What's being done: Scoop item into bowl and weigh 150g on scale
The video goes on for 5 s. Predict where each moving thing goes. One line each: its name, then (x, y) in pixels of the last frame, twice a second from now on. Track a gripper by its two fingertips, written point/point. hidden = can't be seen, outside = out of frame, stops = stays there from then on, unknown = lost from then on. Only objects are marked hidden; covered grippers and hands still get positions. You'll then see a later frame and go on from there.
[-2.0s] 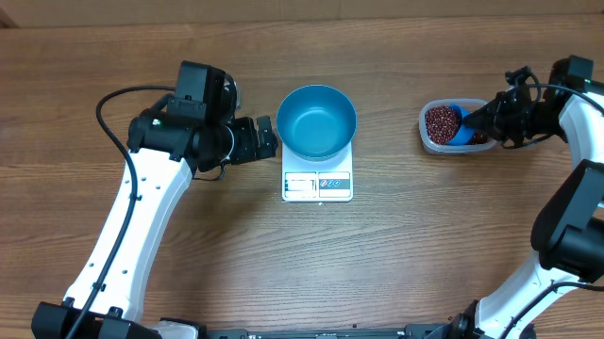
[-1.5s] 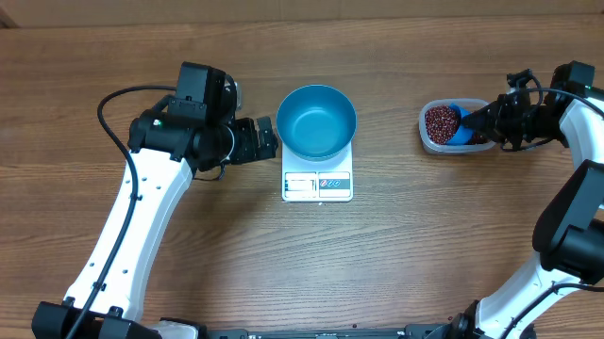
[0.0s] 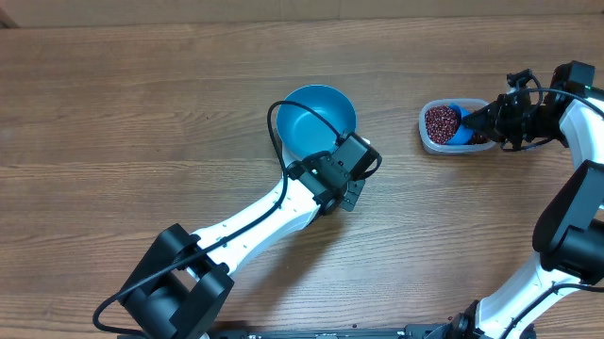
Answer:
robot's left gripper: (340, 179)/(341, 179) (332, 184)/(332, 184) (325, 182)/(325, 182) (323, 180)/(323, 181) (324, 181)/(324, 181) (324, 181)/(324, 181) (324, 181)/(325, 181) (321, 182)/(321, 182) (324, 174)/(324, 174) (305, 172)/(305, 172) (304, 187)/(304, 187)

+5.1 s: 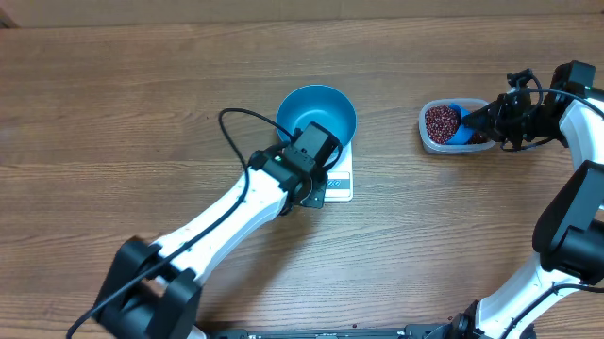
blue scoop: (459, 125) (459, 125) (459, 125) (459, 125) (459, 125) (459, 126) (463, 127) (470, 125) (477, 117) (484, 107) (485, 104)
robot's left gripper: (303, 190)/(305, 191) (282, 186)/(327, 195) (273, 181)/(320, 190) (270, 186)/(316, 195) (279, 177)/(324, 189) stops
robot's right gripper: (463, 123)/(463, 123) (463, 123)/(463, 123) (463, 123)/(463, 123) (463, 122)/(463, 122) (463, 122)/(463, 123) (465, 123)/(465, 123) (477, 129)/(477, 129) (489, 130)/(489, 130) (497, 120)/(497, 120) (509, 106)/(509, 106) (508, 104)/(508, 104)

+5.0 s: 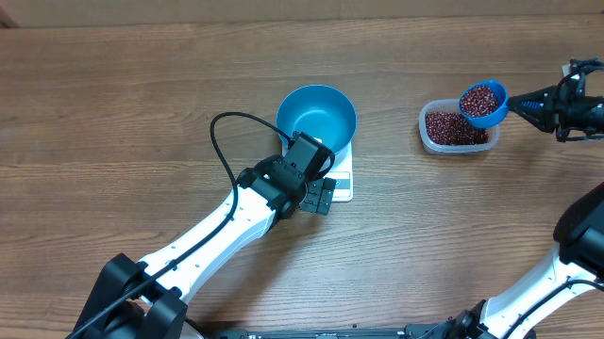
blue scoop: (485, 104) (446, 94) (383, 90) (348, 88) (336, 108) (327, 92) (319, 87) (316, 85) (325, 86) (381, 83) (459, 91)
robot's right gripper: (508, 104)/(508, 104) (468, 94)/(468, 94) (405, 80)/(405, 80) (359, 84)/(359, 84) (339, 94)/(339, 94) (332, 84)/(332, 84) (324, 81)/(324, 81) (317, 82)/(317, 82) (320, 81)/(320, 81) (394, 61)/(394, 61) (482, 74)/(482, 74)

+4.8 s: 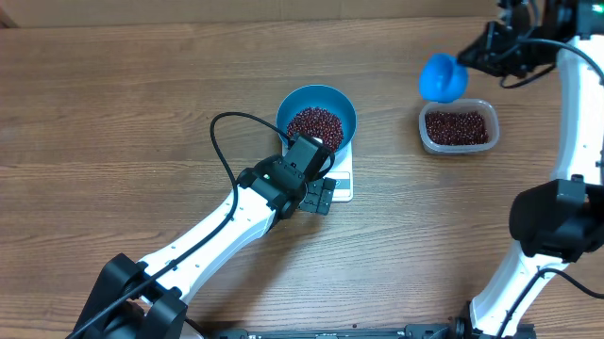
blue scoop: (444, 77) (480, 111) (463, 126) (465, 128) (465, 128) (466, 128) (466, 128) (467, 128) (460, 128) (460, 126) (481, 122)
robot's right gripper: (461, 61)/(461, 61) (484, 93)/(484, 93) (457, 109)/(457, 109) (455, 115)/(458, 115) (459, 115)/(459, 115) (458, 112)/(464, 112) (460, 113)/(460, 113) (463, 114)/(463, 114) (452, 115)/(452, 115) (459, 117)/(459, 117) (501, 115)/(501, 115)

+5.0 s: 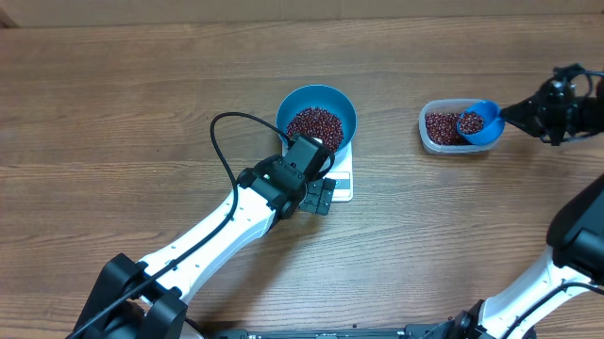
blue scoop: (481, 122) (476, 116) (432, 99) (385, 91) (338, 83) (334, 81) stops
robot's right gripper: (501, 115)/(501, 115) (497, 111)/(497, 111) (452, 91)/(452, 91) (377, 75)/(377, 75) (344, 77)/(344, 77) (337, 78)/(337, 78) stops

